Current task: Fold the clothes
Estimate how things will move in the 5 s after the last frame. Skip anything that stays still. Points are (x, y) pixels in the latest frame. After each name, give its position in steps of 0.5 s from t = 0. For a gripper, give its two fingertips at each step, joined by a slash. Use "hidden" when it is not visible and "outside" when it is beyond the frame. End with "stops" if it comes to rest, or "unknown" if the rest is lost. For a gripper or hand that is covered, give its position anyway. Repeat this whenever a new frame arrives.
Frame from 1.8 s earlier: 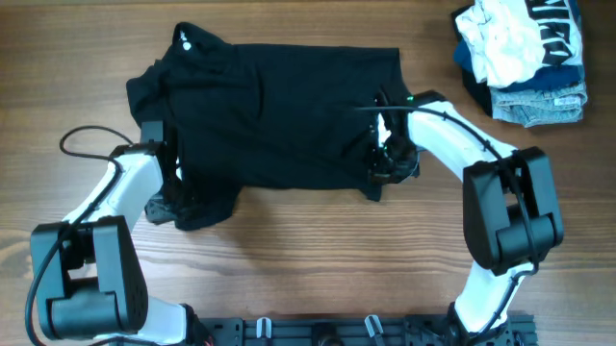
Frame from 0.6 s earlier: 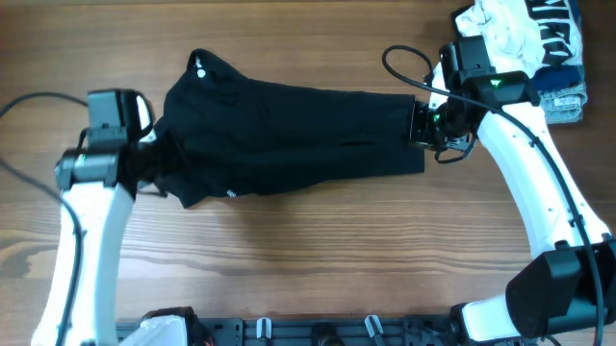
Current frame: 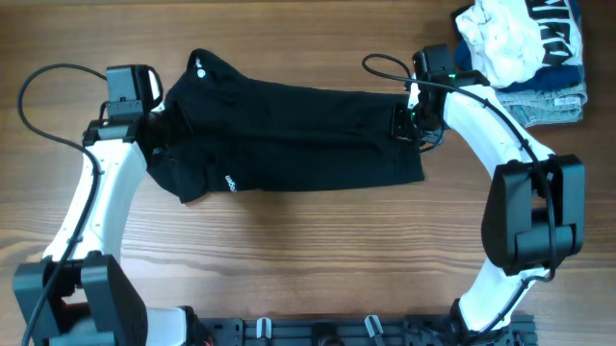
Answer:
robot's left gripper: (176, 124)/(176, 124) (158, 151)/(200, 133) (138, 54)/(186, 41) (173, 61)/(211, 52) (181, 61)/(213, 54) (204, 58)/(207, 57) (184, 39)/(184, 39) (185, 90)/(185, 90) stops
robot's right gripper: (399, 138)/(400, 138) (385, 133)/(424, 139) (393, 63)/(440, 61) (392, 62)/(439, 60) (392, 59)/(438, 57) (393, 53)/(437, 51) (397, 46)/(428, 45) (383, 80)/(413, 82) (392, 96)/(417, 101) (392, 100)/(410, 103) (401, 57)/(401, 57)

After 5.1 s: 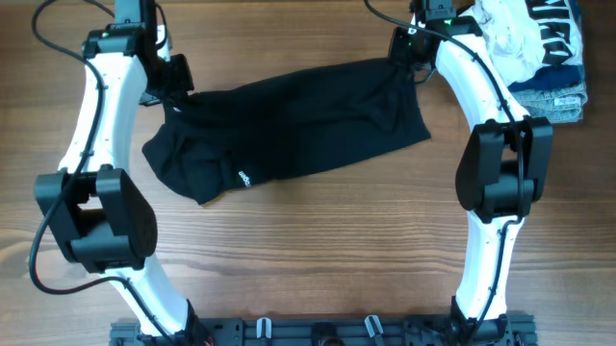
black shirt: (282, 130) (282, 137) (287, 149) (289, 151) (285, 152) (284, 151) (309, 147) (304, 149) (298, 150) stops
robot's left gripper: (178, 92)/(179, 92) (179, 118)/(179, 118) (199, 192)/(199, 192) (168, 189)/(207, 168) (135, 147)/(174, 122) (127, 143)/(167, 117) (127, 143)/(167, 117) (127, 143)/(167, 117) stops
robot's right gripper: (401, 56)/(402, 56) (411, 74)/(411, 74) (434, 96)/(434, 96) (418, 129)/(443, 135) (402, 117)/(430, 122) (417, 132)/(420, 133) (459, 113)/(459, 113) (381, 122)/(381, 122) (324, 132)/(348, 130) (350, 117)/(351, 117) (329, 129)/(329, 129)

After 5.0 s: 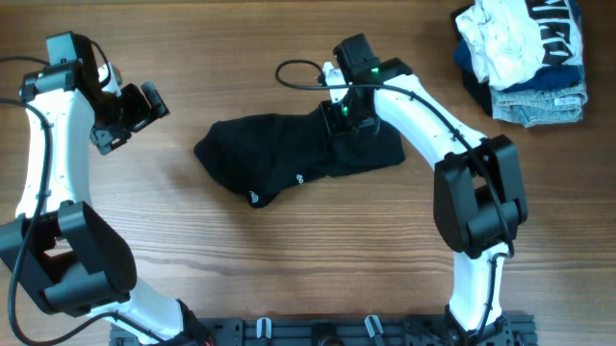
black shirt: (297, 150) (297, 150) (298, 150) (307, 154) (263, 152) (236, 147) (237, 141) (255, 142) stops
robot's left gripper: (127, 139)/(166, 113) (152, 151)/(191, 135) (202, 145)/(236, 151) (238, 175)/(241, 174) (181, 152)/(181, 152) (142, 128)/(142, 128) (211, 109)/(211, 109) (281, 116)/(291, 115) (273, 99)/(313, 97) (137, 82)/(178, 56) (135, 91)/(176, 66)
robot's right gripper: (327, 130)/(327, 130) (333, 79)/(363, 72) (341, 79)/(374, 71) (345, 75)/(376, 68) (347, 84)/(364, 81) (344, 100)/(344, 100) (333, 101)/(333, 101) (406, 58)/(406, 58) (402, 57)/(403, 57) (294, 112)/(319, 108) (264, 132)/(294, 128)

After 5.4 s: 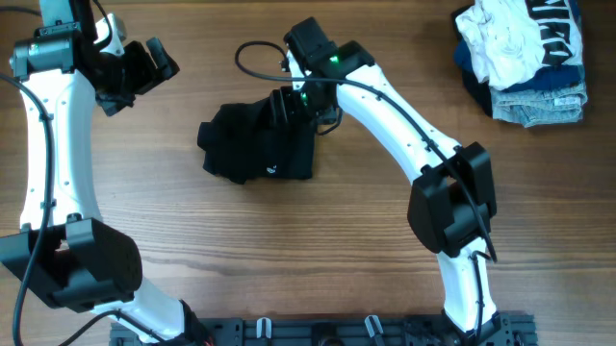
black shirt: (258, 140) (260, 139) (273, 132) (293, 126) (293, 127) (293, 128) (293, 128) (294, 136) stops
robot's left gripper: (135, 95)/(176, 69) (134, 96)/(175, 70) (133, 97)/(174, 71) (133, 99)/(175, 74) (95, 101)/(137, 73) (69, 110)/(109, 77) stops
robot's right gripper: (273, 122)/(304, 120) (292, 127)/(294, 127) (338, 80)/(339, 80) (332, 96)/(353, 90) (267, 121)/(282, 95) (268, 126)/(278, 104) (278, 114)/(281, 110) (312, 154)/(320, 151) (310, 121)/(336, 118) (322, 127)/(360, 131) (319, 149)/(340, 148)

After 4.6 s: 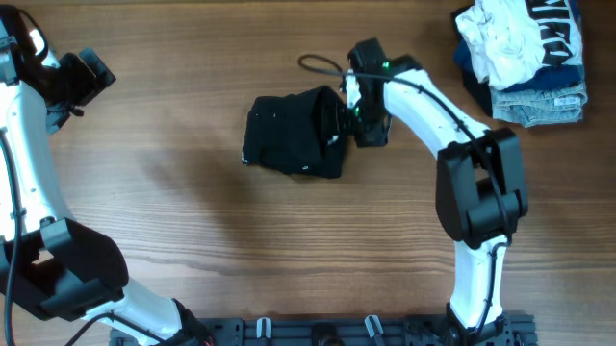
black shirt: (295, 134) (299, 129) (375, 62) (507, 0) (535, 4) (539, 30) (536, 44) (536, 44) (534, 46) (531, 51) (530, 52)
robot's right gripper: (320, 143)/(356, 147) (327, 149)/(329, 149) (393, 45)/(394, 46) outside outside (564, 33)/(575, 59) (594, 16)/outside (525, 9)/(571, 11) (509, 32)/(546, 35) outside outside

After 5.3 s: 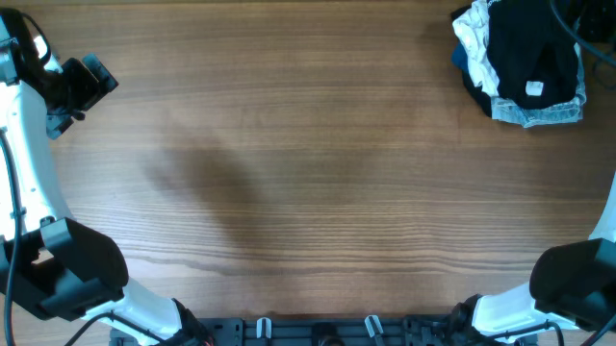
robot's left gripper: (72, 118)/(112, 85) (64, 110)/(108, 76) (55, 79)/(112, 54) (113, 167)/(163, 153) (125, 183)/(173, 171) (137, 190)/(183, 179) stops
robot's right gripper: outside outside outside outside outside outside outside outside (375, 25)/outside (383, 97)/(440, 62) (388, 173)/(440, 143)

